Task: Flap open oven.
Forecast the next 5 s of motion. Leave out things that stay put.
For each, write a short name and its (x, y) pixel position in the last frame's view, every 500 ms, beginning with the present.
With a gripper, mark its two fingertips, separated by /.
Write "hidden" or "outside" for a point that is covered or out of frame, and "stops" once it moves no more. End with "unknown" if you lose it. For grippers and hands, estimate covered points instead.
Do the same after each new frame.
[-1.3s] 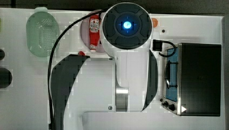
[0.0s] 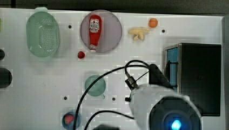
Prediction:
blue toaster oven door: (172, 74) (172, 74) (172, 74) (172, 74) (172, 74) (172, 74) (167, 74) (157, 74) (152, 73) (152, 73) hidden
gripper: (140, 97)/(135, 90) (164, 87)/(158, 83) (187, 77)/(180, 76) (177, 79)/(171, 78) (176, 77)/(171, 76) (177, 76)/(172, 76) (166, 75)/(160, 75) (150, 73)/(145, 73) (140, 76)/(136, 76) (135, 75)/(130, 74) (131, 59)/(126, 55)

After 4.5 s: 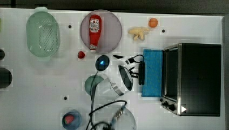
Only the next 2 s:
gripper: (135, 76)/(131, 74) (130, 59)/(126, 55) (139, 70)/(133, 62) (140, 74)/(134, 66) (135, 74)/(130, 68)

